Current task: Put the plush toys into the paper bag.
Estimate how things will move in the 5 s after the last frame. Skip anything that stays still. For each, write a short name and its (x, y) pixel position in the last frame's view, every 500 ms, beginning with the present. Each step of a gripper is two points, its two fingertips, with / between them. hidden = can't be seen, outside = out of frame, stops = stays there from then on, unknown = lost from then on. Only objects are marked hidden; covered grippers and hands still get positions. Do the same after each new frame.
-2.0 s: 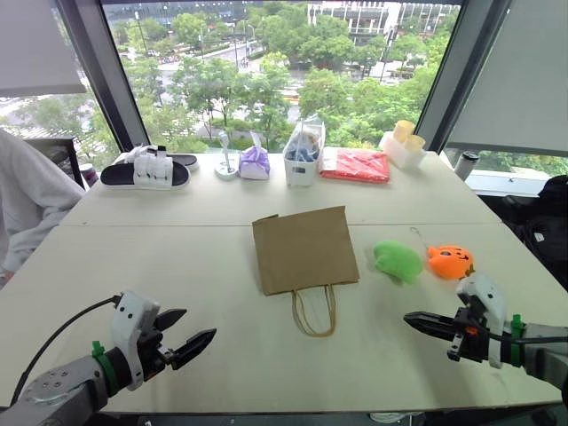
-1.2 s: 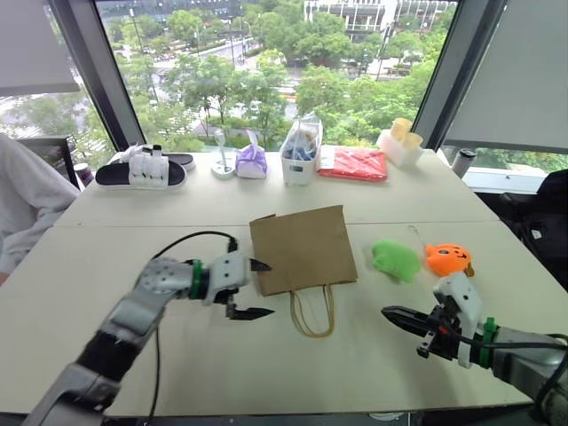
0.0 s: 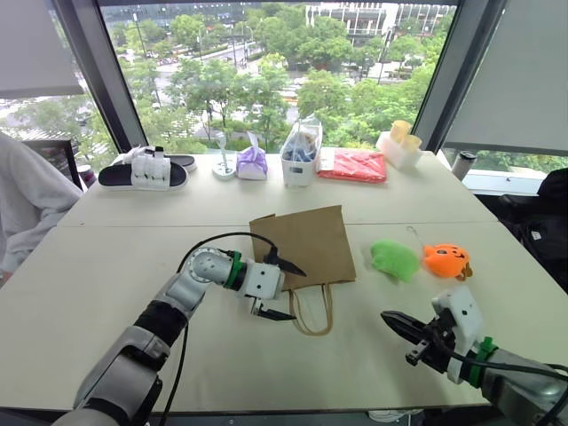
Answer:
brown paper bag: (304, 251) (304, 249) (304, 246) (299, 239) (298, 238) (284, 239) (277, 237) (279, 235) (284, 238) stops
green plush toy: (396, 261) (396, 261) (396, 261) (381, 255) (381, 255) (381, 255) (376, 254) (376, 254) (379, 255) (378, 252) (362, 247)
orange plush toy: (448, 261) (448, 261) (448, 261) (431, 254) (431, 254) (431, 254) (426, 252) (426, 252) (431, 254) stops
left gripper: (306, 275)/(296, 318) (315, 274)/(308, 301) (324, 272)/(321, 279) (328, 239)/(329, 242) (327, 233)/(328, 238) (313, 219)/(315, 223) (305, 193)/(307, 196) (306, 198)/(308, 201) (311, 209)/(312, 213) stops
right gripper: (381, 314)/(383, 311) (379, 314)/(381, 311) (376, 315)/(379, 312) (322, 272)/(326, 270) (300, 256)/(304, 254) (280, 254)/(283, 251) (281, 255)/(285, 252) (301, 249)/(304, 247) (396, 257)/(423, 248) (362, 259)/(391, 237) (349, 254)/(370, 236)

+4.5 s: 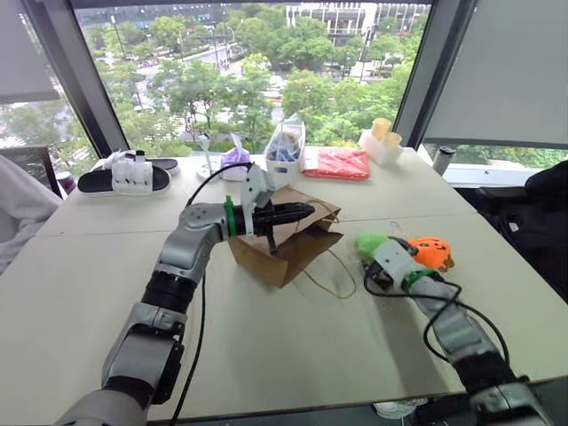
brown paper bag: (285, 236) (284, 237) (282, 238) (285, 241) (288, 243) (289, 245) (290, 248) (290, 247) (289, 248) (290, 248) (290, 253)
green plush toy: (378, 252) (362, 247) (345, 242) (330, 244) (310, 248) (309, 252) (311, 256) (308, 255) (308, 256) (307, 256) (309, 263)
orange plush toy: (431, 254) (431, 254) (431, 254) (431, 254) (431, 254) (431, 254) (431, 254) (430, 252) (395, 228) (349, 248) (327, 249)
left gripper: (313, 207)/(315, 210) (315, 208)/(316, 212) (316, 210)/(317, 214) (322, 206)/(323, 210) (327, 207)/(328, 210) (329, 207)/(330, 211) (331, 208)/(333, 211) (329, 206)/(331, 209) (328, 207)/(330, 210) (331, 208)/(332, 212) (332, 212)/(334, 216)
right gripper: (362, 259)/(391, 237) (349, 254)/(370, 236) (335, 249)/(349, 235) (316, 252)/(333, 235) (289, 259)/(312, 233) (341, 258)/(374, 236) (407, 254)/(452, 242) (419, 250)/(438, 244) (392, 233)/(399, 223) (347, 253)/(353, 243) (318, 255)/(331, 240)

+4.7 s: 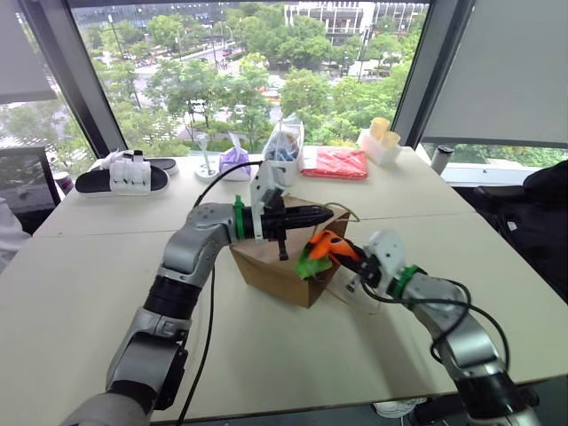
brown paper bag: (289, 250) (291, 255) (292, 254) (292, 251) (294, 253) (292, 252) (291, 250) (296, 243) (304, 246) (307, 250) (309, 253)
green plush toy: (311, 260) (307, 265) (304, 263) (301, 258) (303, 262) (302, 261) (301, 258) (302, 247) (301, 244) (300, 248) (299, 250)
orange plush toy: (331, 247) (325, 251) (319, 250) (315, 246) hidden (315, 247) (314, 244) (316, 235) (316, 235) (318, 240) (319, 242)
left gripper: (332, 210)/(334, 214) (333, 214)/(334, 217) (331, 211)/(333, 215) (331, 208)/(333, 212) (336, 215)/(338, 219) (333, 209)/(335, 212) (334, 205)/(335, 209) (328, 184)/(330, 187) (308, 174)/(312, 179) (297, 177)/(308, 189) (278, 175)/(294, 190)
right gripper: (328, 251)/(334, 241) (312, 258)/(329, 240) (326, 261)/(352, 242) (356, 270)/(388, 254) (367, 301)/(397, 291) (359, 303)/(381, 298) (368, 283)/(370, 281) (371, 237)/(374, 235) (371, 210)/(375, 208) (362, 211)/(372, 209) (365, 209)/(378, 209)

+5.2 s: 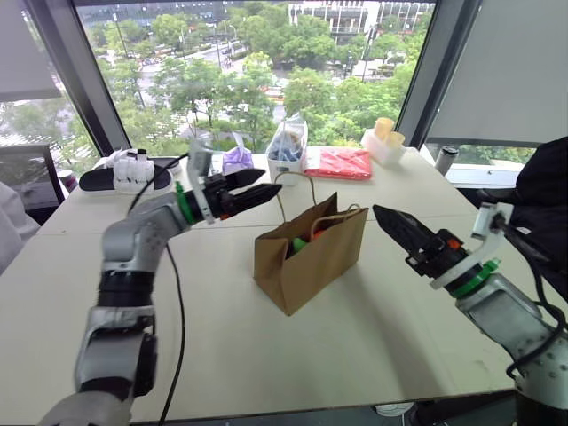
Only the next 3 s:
brown paper bag: (309, 253) (309, 253) (310, 253) (312, 255) (319, 256) (332, 257) (343, 261)
left gripper: (265, 171)/(282, 185) (233, 230)/(250, 251) (260, 246)/(276, 275) (279, 246)/(294, 278) (291, 246)/(305, 272) (297, 243)/(308, 258) (300, 246)/(308, 254)
right gripper: (373, 206)/(385, 208) (341, 276)/(350, 273) (304, 269)/(313, 265) (291, 264)/(300, 261) (301, 267)/(309, 264) (330, 285)/(338, 281) (352, 304)/(360, 300)

